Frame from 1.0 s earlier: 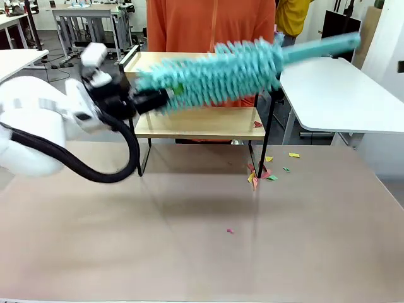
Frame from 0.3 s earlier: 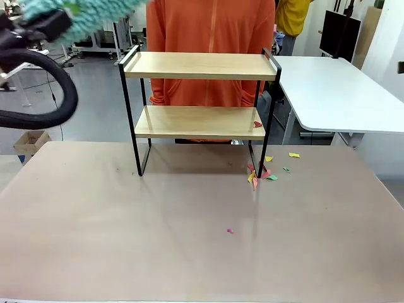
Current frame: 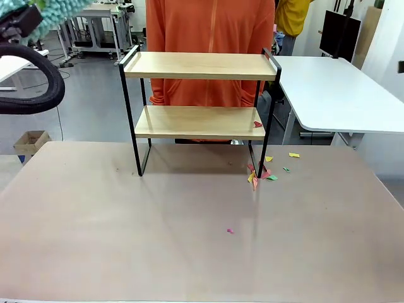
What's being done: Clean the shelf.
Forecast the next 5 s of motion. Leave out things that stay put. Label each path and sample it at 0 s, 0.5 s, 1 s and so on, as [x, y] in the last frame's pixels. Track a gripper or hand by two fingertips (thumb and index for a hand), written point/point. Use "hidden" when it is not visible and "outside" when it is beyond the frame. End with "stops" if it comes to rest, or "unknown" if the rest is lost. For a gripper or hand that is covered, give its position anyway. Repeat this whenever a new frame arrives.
turquoise microfiber duster: [49, 9] [33, 15] [33, 50] [39, 83] [40, 91] [40, 92] [40, 92] [40, 92] [42, 91] [47, 91] [48, 94]
human hand: outside outside outside outside outside outside [85, 108]/[89, 119] [64, 79]/[73, 98] [68, 72]/[77, 87] [75, 72]/[84, 85] [80, 74]/[89, 86]
robot's left gripper: outside outside [9, 55]/[3, 55] [25, 96]/[20, 97] [27, 98]/[22, 99] [27, 98]/[22, 99] [27, 98]/[22, 99] [27, 98]/[22, 99] [32, 97]/[13, 99] [29, 94]/[12, 97] outside

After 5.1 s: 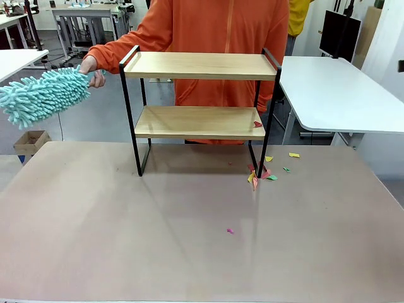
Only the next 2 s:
turquoise microfiber duster: [48, 95] [48, 97] [58, 101] [93, 112] hidden
human hand: [81, 74]/[90, 86] [83, 75]/[91, 87] [86, 78]/[93, 89] [93, 85]/[97, 90] outside

